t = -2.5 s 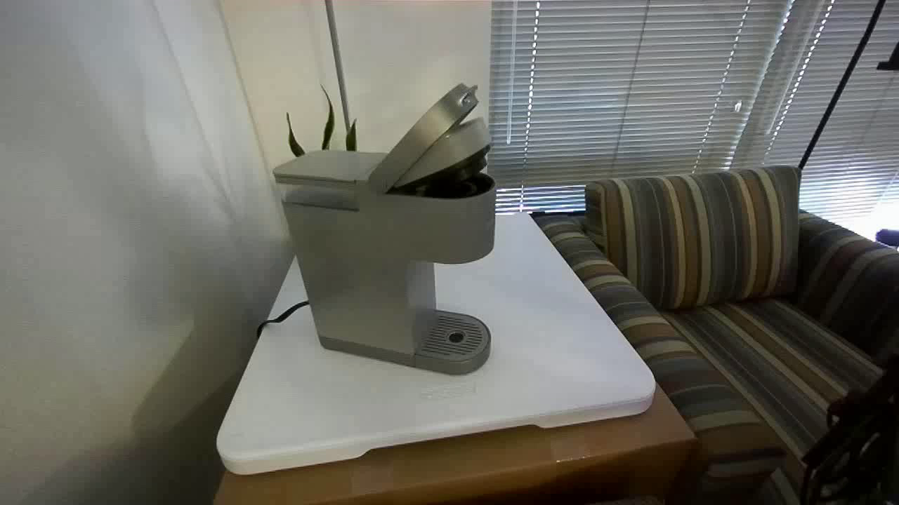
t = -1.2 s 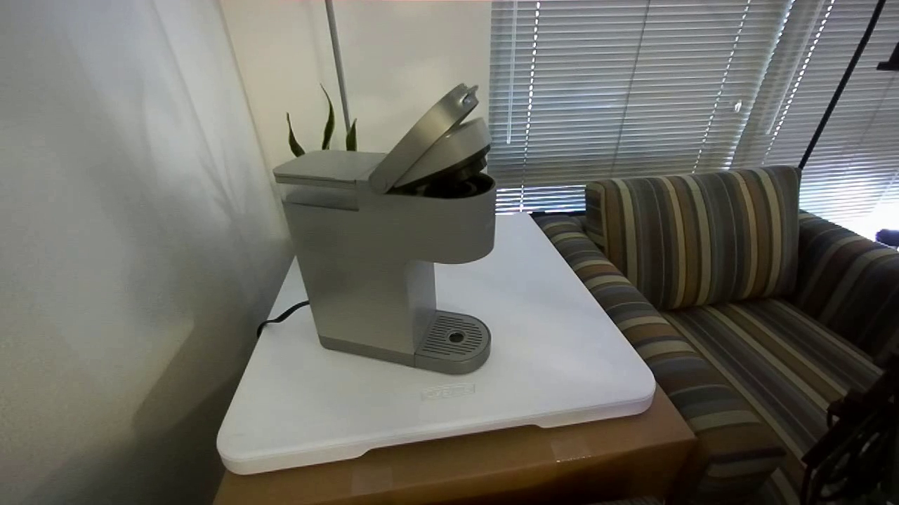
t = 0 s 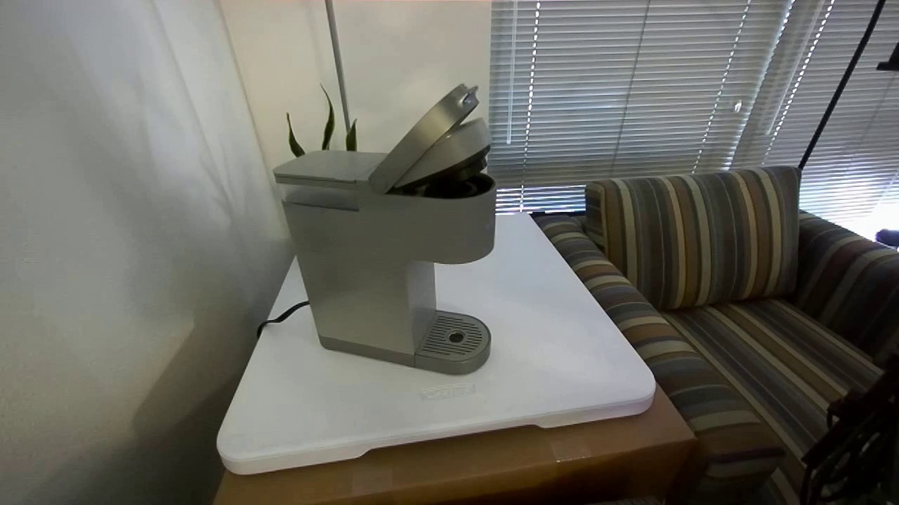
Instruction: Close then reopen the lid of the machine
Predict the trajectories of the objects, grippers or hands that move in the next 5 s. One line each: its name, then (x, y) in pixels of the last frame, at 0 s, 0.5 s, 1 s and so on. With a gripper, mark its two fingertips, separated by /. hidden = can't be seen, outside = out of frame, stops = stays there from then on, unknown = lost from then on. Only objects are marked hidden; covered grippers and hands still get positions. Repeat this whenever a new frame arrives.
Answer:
gripper: outside outside outside outside (527, 19)/outside (503, 46)/outside (471, 30)/outside (444, 48)/outside (441, 59)/(368, 8) (423, 58)/(383, 29) (400, 72)/(399, 71)

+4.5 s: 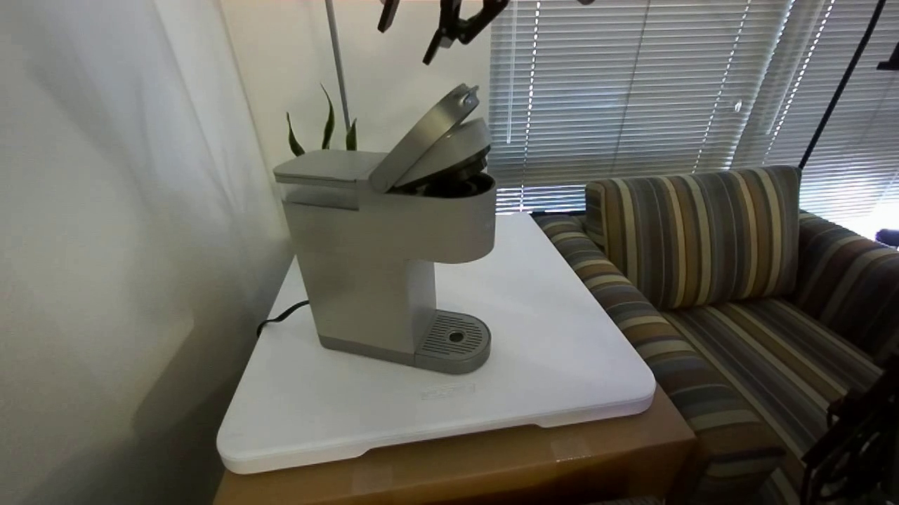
coffee maker lid with silver handle: (435, 143) (435, 143) (435, 143) (435, 143) (437, 147) (439, 155) (440, 160) (439, 165) (435, 168) (428, 169) (427, 170)
gripper: (424, 58)/(382, 28) (402, 71)/(398, 68) (406, 68)/(405, 67) (423, 72)/(423, 72) (450, 96)/(449, 96) (474, 112)/(473, 112) (489, 129)/(488, 128) (496, 141)/(496, 141) (492, 149)/(491, 149) (492, 184)/(491, 183) (497, 181)/(497, 180)

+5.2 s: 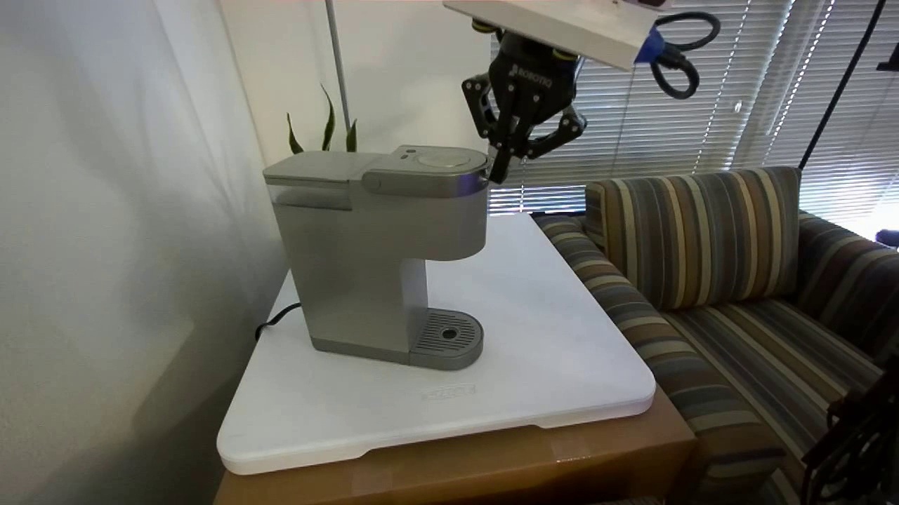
gripper: (498, 180)/(497, 180) (518, 131)/(518, 131) (532, 88)/(532, 88) (531, 85)/(531, 85) (543, 105)/(543, 105) (529, 164)/(528, 164) (522, 193)/(501, 185) (545, 197)/(492, 177) (525, 183)/(510, 174) (506, 181)/(505, 180) (510, 165)/(509, 164)

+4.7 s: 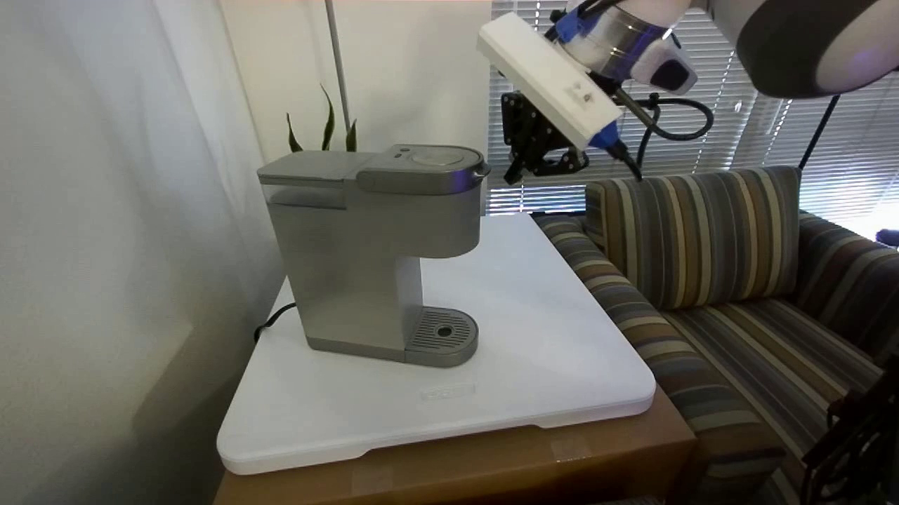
gripper: (510, 179)/(509, 178) (499, 143)/(499, 142) (444, 139)/(444, 138) (445, 153)/(445, 152) (463, 142)/(463, 141) (494, 159)/(494, 158) (509, 193)/(508, 192) (505, 189)/(505, 188) (496, 180)/(496, 179) (494, 178)/(494, 177) (494, 172)/(494, 171)

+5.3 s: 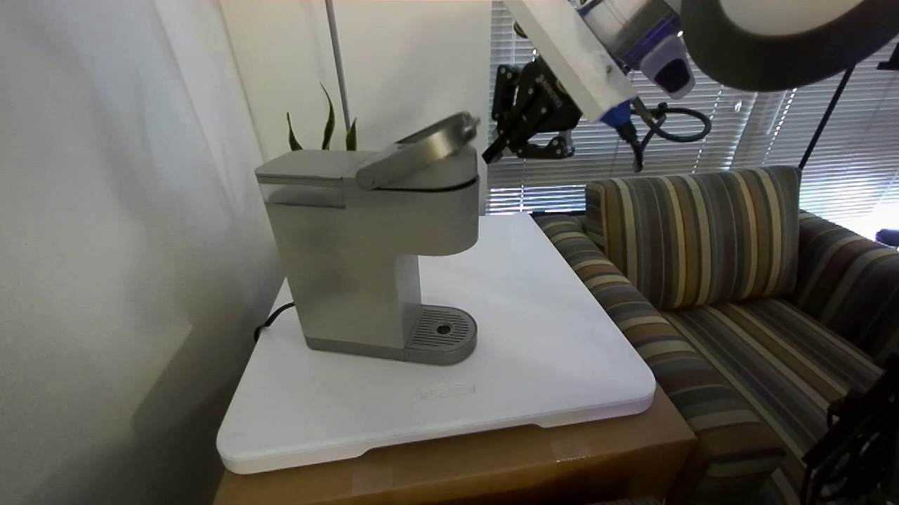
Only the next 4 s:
coffee maker lid with silver handle: (423, 157) (423, 158) (419, 156) (414, 148) stops
gripper: (490, 161)/(489, 160) (481, 146)/(480, 145) (475, 138)/(474, 137) (462, 121)/(461, 120) (452, 101)/(451, 100) (429, 47)/(429, 46) (426, 34)/(425, 32) (446, 45)/(436, 26) (500, 49)/outside

